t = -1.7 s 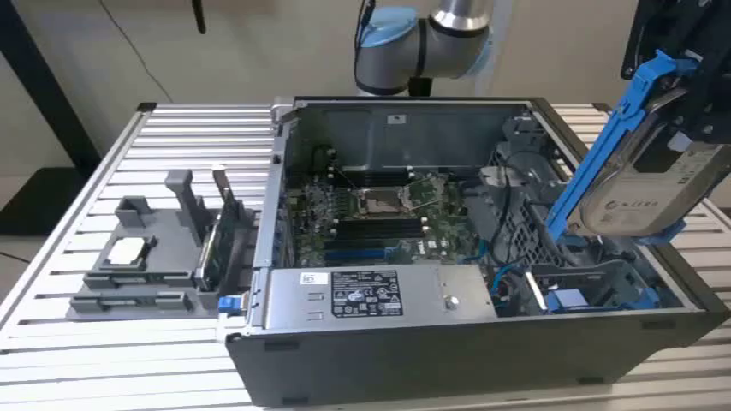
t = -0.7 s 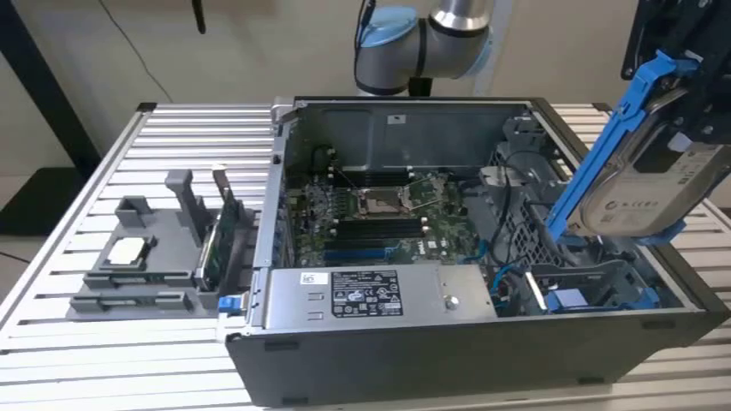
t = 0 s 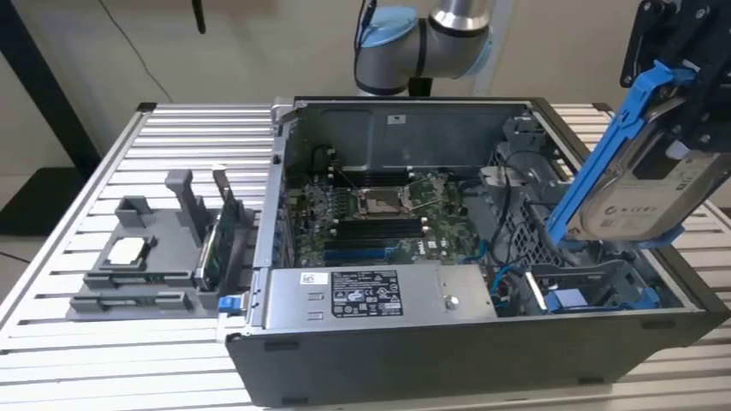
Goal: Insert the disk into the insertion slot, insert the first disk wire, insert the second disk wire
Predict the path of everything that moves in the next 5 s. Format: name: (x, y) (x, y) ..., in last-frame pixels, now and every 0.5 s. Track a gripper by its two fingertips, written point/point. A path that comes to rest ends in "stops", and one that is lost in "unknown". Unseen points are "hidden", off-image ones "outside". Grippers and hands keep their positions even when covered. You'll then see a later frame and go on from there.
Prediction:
hard disk in blue caddy: (657, 164) (656, 169) (655, 173) (653, 177) (652, 181) (650, 187) (646, 194) (643, 200) (640, 206) (636, 211) (633, 216)
gripper: (627, 156)/(646, 174) (625, 162)/(644, 181) (625, 162)/(643, 181) (624, 166)/(642, 184) (621, 171)/(639, 190) (618, 177)/(636, 196) (614, 185)/(631, 204) (611, 192)/(627, 211) (608, 198)/(624, 217) (608, 202)/(623, 221) (607, 207)/(623, 226)

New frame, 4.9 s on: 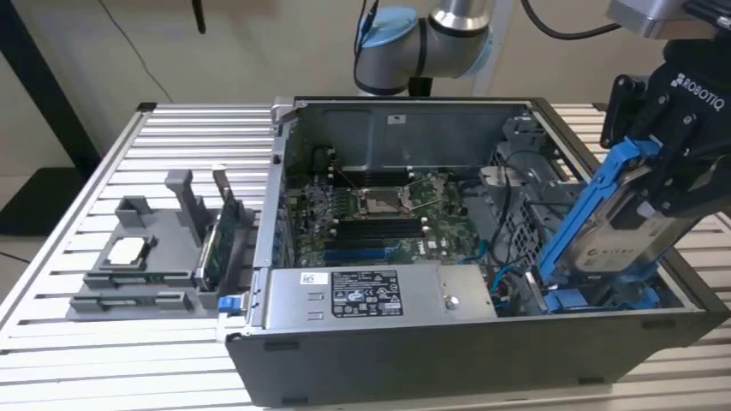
hard disk in blue caddy: (634, 215) (632, 219) (629, 224) (626, 228) (625, 228) (624, 228) (627, 225) stops
gripper: (607, 206)/(623, 225) (606, 211)/(621, 230) (604, 215)/(619, 234) (601, 220)/(615, 239) (598, 224)/(612, 243) (596, 227)/(610, 246) (599, 222)/(613, 241) (605, 214)/(619, 234) stops

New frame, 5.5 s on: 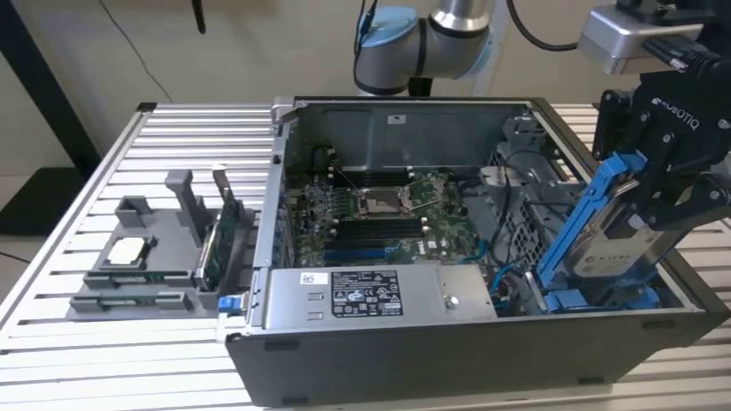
hard disk in blue caddy: (628, 223) (627, 224) (624, 226) (622, 226) (621, 227) (619, 228) (616, 233) (612, 238) (608, 243) (583, 280) (565, 306)
gripper: (603, 215)/(618, 234) (601, 218)/(615, 237) (600, 218)/(614, 237) (598, 218)/(612, 238) (597, 219)/(610, 238) (596, 219)/(609, 238) (593, 224)/(606, 243) (589, 230)/(601, 249) (586, 234)/(598, 253) (584, 231)/(600, 257) (584, 227)/(603, 258)

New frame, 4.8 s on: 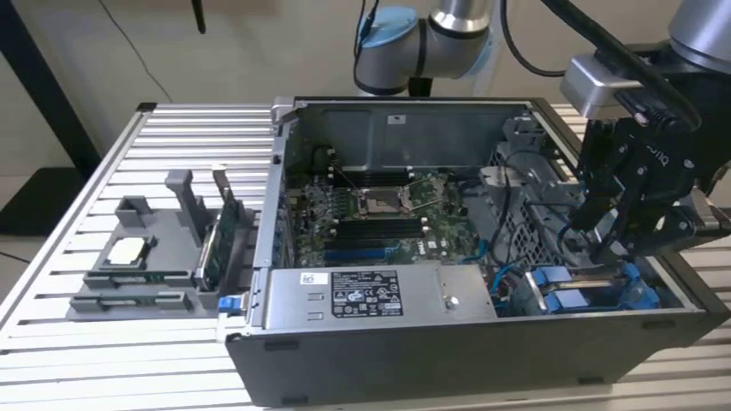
gripper: (583, 228)/(603, 259) (584, 226)/(604, 257) (584, 221)/(604, 252) (578, 213)/(597, 242) (574, 207)/(592, 235) (576, 203)/(595, 232) (578, 202)/(596, 230) (577, 198)/(596, 225) stops

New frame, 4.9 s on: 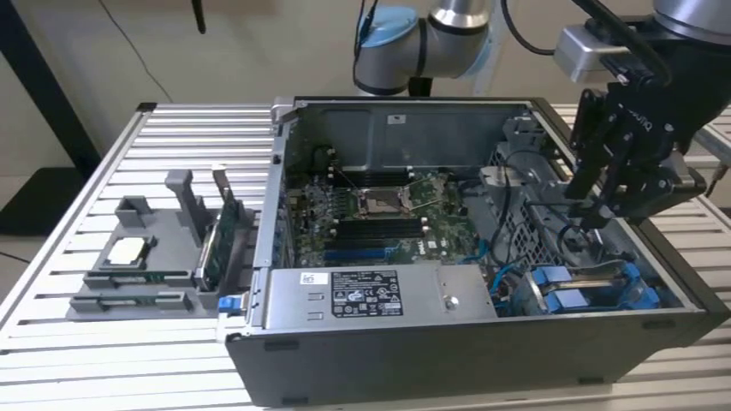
gripper: (575, 198)/(592, 225) (576, 198)/(588, 219) (580, 198)/(592, 219) (579, 198)/(591, 218) (577, 198)/(590, 219) (578, 201)/(586, 215) (579, 204)/(584, 213) (579, 205)/(583, 212) (579, 207)/(583, 214) (580, 210)/(584, 216) (582, 214)/(586, 220)

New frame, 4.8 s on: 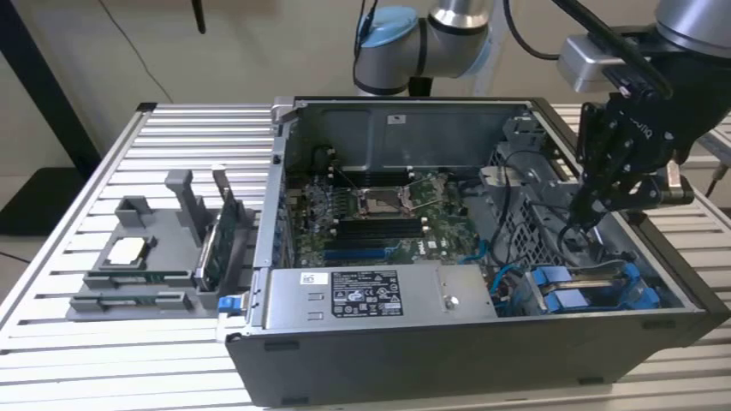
gripper: (581, 212)/(585, 218) (586, 217)/(590, 223) (591, 221)/(595, 228) (594, 223)/(598, 229) (595, 223)/(600, 230) (596, 224)/(600, 230) (596, 226)/(600, 233) (596, 228)/(600, 235) (595, 230)/(600, 237) stops

